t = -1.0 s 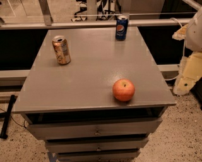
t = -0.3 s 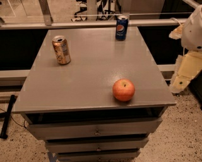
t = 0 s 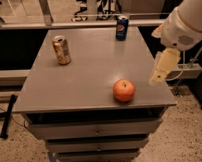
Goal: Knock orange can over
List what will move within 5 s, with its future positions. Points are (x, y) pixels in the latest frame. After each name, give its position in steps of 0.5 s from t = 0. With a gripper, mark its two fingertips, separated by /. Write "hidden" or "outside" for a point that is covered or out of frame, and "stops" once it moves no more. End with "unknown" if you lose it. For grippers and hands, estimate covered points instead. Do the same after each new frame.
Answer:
orange can: (62, 50) (62, 50) (62, 50) (62, 50) (62, 50) (62, 50) (62, 50) (63, 48) (65, 46) (73, 44) (82, 49)
robot gripper: (153, 83)/(153, 35) (134, 79)/(137, 35) (117, 77)/(124, 36) (88, 66)/(98, 30) (72, 61)/(85, 29) (63, 59)/(77, 32) (53, 57)/(69, 34) (56, 52)/(66, 36) (59, 47)/(64, 38) (67, 46)/(71, 36) (78, 53)/(78, 42)

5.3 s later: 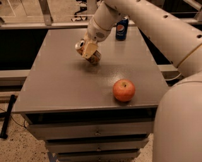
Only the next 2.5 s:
orange can: (88, 52) (87, 56) (84, 59) (84, 61) (83, 62) (82, 62)
robot gripper: (85, 58)/(83, 46) (83, 63)/(82, 50) (81, 68)/(80, 54) (84, 72)/(81, 50) (87, 75)/(82, 47) (89, 78)/(83, 45)

